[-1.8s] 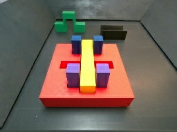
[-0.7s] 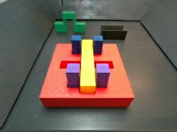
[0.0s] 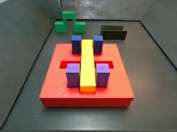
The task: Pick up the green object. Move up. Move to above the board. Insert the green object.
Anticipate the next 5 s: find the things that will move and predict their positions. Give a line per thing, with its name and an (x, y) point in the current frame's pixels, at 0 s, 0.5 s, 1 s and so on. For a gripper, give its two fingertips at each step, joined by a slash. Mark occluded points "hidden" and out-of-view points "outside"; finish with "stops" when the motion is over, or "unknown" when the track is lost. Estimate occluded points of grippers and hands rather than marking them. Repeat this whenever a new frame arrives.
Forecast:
green arch-shaped block: (70, 23) (70, 23) (70, 23) (70, 23) (70, 23) (70, 23) (70, 22) (70, 22) (71, 20) (72, 19) hidden
gripper: (78, 8)/(61, 7) (78, 10)/(62, 9) (79, 13)/(63, 11) (79, 17)/(63, 15) (78, 18)/(63, 17) (78, 19)/(62, 17) (73, 18)/(66, 17) (73, 18)/(66, 17) (74, 17)/(67, 17) (75, 15)/(68, 15) outside

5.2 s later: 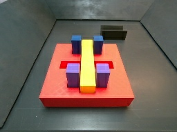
green arch-shaped block: hidden hidden hidden hidden (90, 0) (90, 15) (88, 33) (87, 40) (88, 45) (88, 49) (88, 52)
gripper: outside outside outside outside outside (101, 6)/(84, 5) (96, 25)/(81, 24) (94, 36)/(79, 36) (95, 38)/(81, 38) (94, 42)/(81, 42) (94, 46)/(81, 46)

